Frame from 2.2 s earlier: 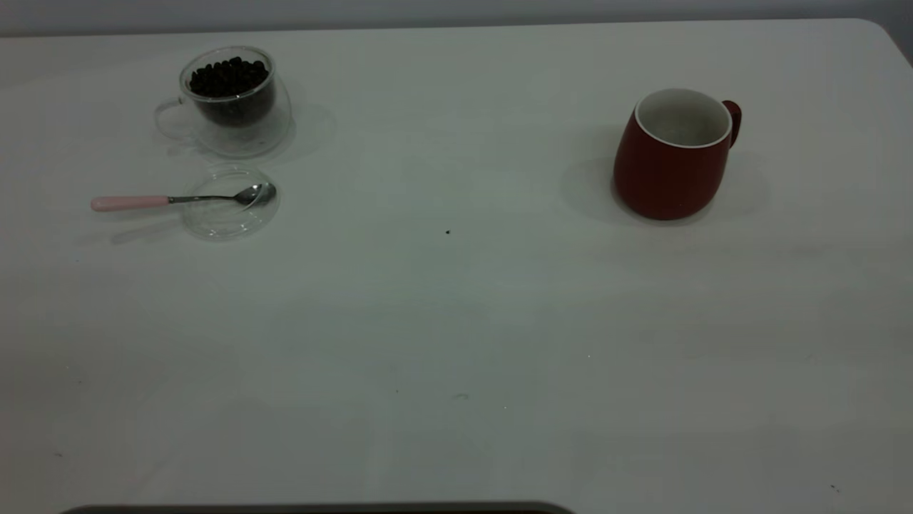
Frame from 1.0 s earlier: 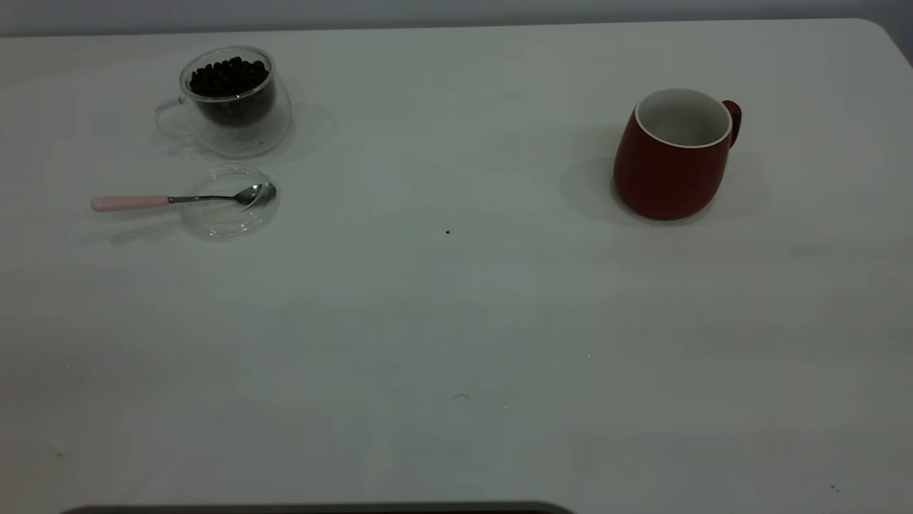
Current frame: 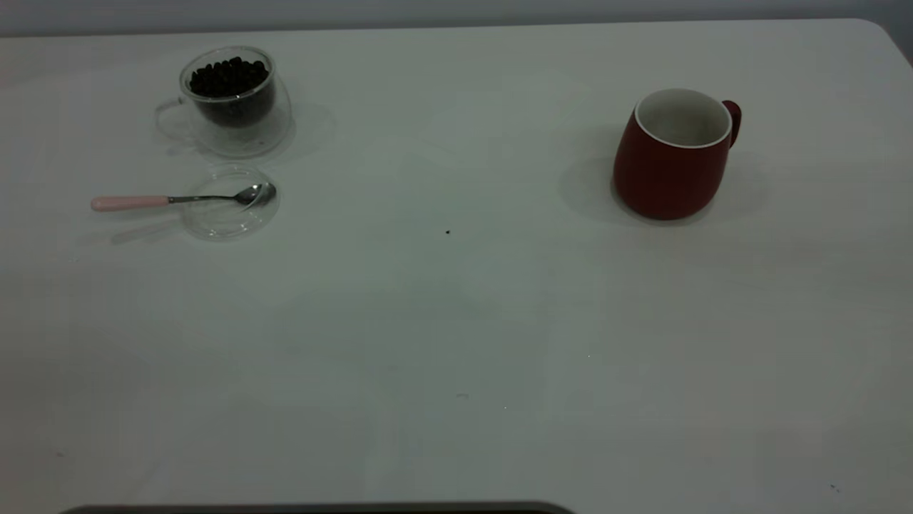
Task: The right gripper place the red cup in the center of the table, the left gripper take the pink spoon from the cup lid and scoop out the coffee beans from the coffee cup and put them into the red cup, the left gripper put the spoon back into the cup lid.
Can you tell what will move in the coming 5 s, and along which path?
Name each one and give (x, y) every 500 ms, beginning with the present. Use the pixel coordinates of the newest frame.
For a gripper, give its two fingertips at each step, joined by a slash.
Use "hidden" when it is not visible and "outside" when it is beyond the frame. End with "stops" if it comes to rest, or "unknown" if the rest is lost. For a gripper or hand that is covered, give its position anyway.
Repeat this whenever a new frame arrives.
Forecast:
red cup: (675, 154) (675, 154) (675, 154) (668, 154) (642, 155) (537, 170) (425, 187) stops
robot's right gripper: outside outside (868, 122)/(895, 67) (783, 168)/(792, 118) (715, 180)/(716, 128) (569, 191)/(579, 137) (437, 213)/(462, 158) (482, 34)/outside outside outside outside

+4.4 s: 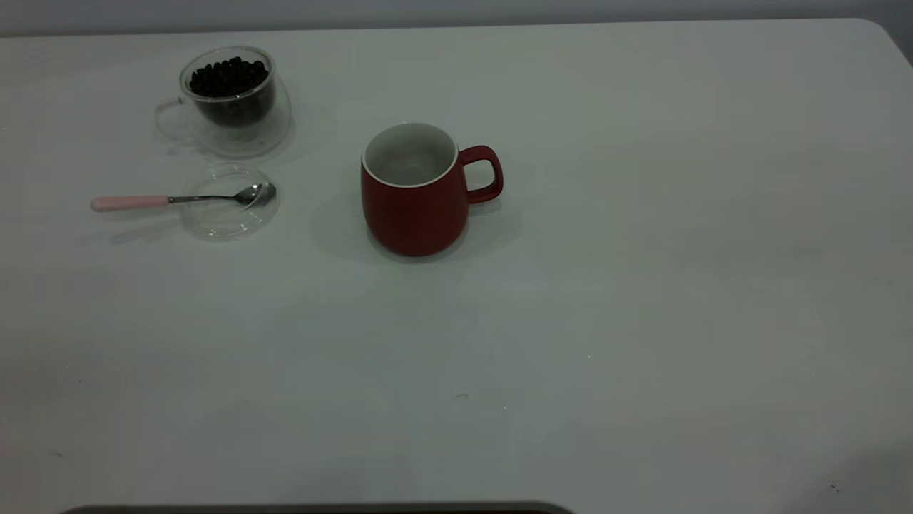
robot's left gripper: outside outside outside outside outside outside outside outside outside outside/(15, 48) (39, 202)/(58, 149)

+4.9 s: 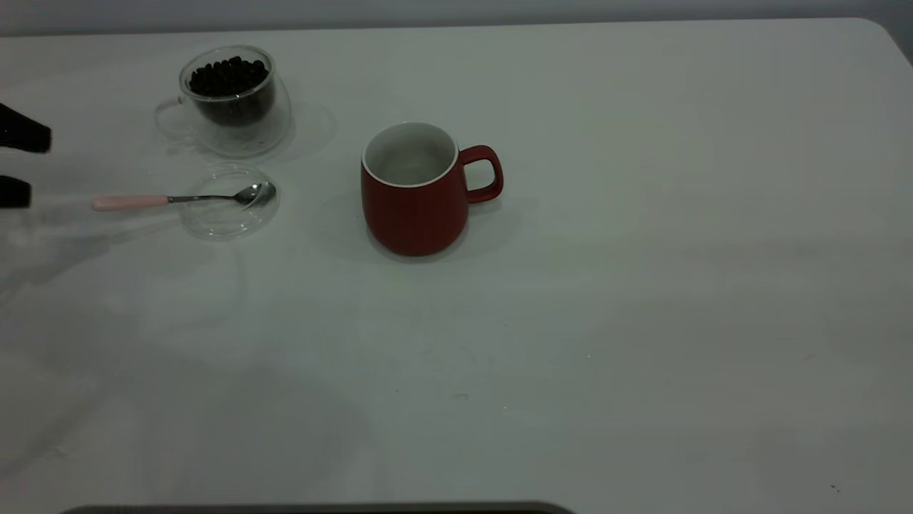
pink-handled spoon: (184, 198) (184, 198) (184, 198) (185, 194) (165, 185) (126, 114) (118, 36) (155, 58) (177, 73) (166, 75) (165, 68)
robot's left gripper: (32, 198)/(53, 144) (66, 227)/(82, 177) (143, 227)/(159, 182) (152, 213)/(160, 184) (139, 198)/(141, 189) (59, 116)/(59, 108) (100, 38)/(103, 34) (125, 52)/(131, 50) (155, 76)/(160, 73) (125, 79)/(129, 73) (136, 79)/(137, 71)

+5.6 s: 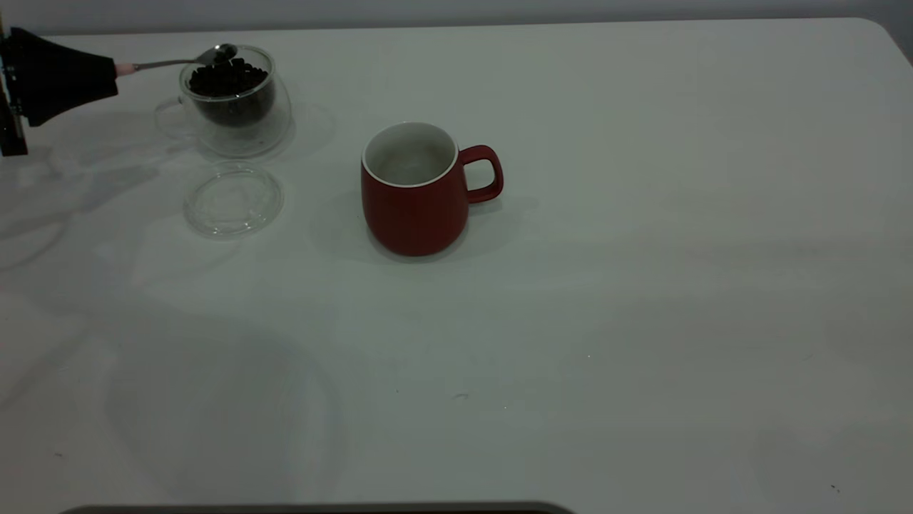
pink-handled spoon: (151, 64) (161, 26) (261, 13) (304, 60) (323, 98) (331, 114) (329, 100) (222, 94) (81, 115) (111, 174) (156, 183)
robot's left gripper: (117, 83)/(117, 73) (131, 42)/(130, 31) (233, 26)/(234, 15) (274, 69)/(276, 59) (287, 100)/(290, 92) (293, 114)/(294, 112) (302, 104)/(302, 104) (147, 37)/(148, 31) (14, 123)/(14, 115) (69, 198)/(70, 190) (123, 191)/(126, 184)

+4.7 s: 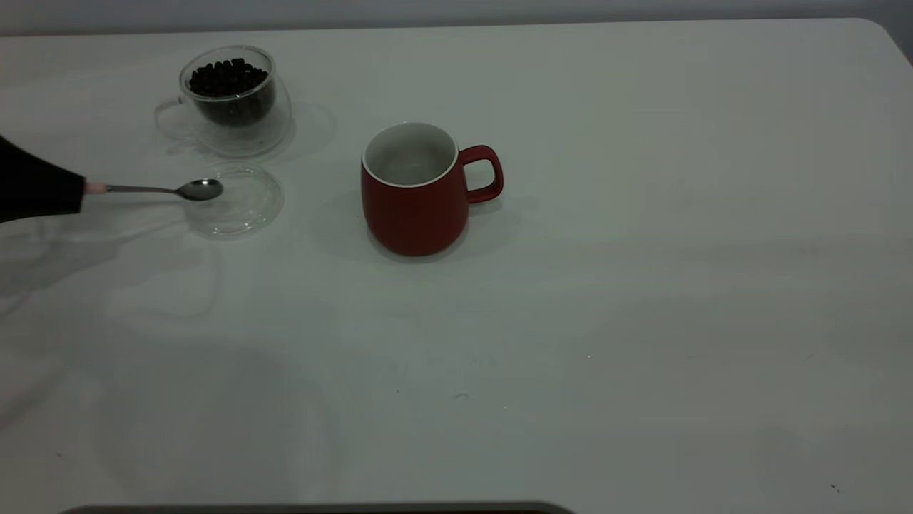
pink-handled spoon: (126, 190) (178, 179) (194, 186) (203, 193) stops
robot's left gripper: (84, 202)/(86, 194) (146, 191)/(149, 184) (171, 204)/(174, 197) (165, 217)/(177, 190) (128, 188)/(144, 154) (35, 70)/(74, 41) outside outside outside outside outside

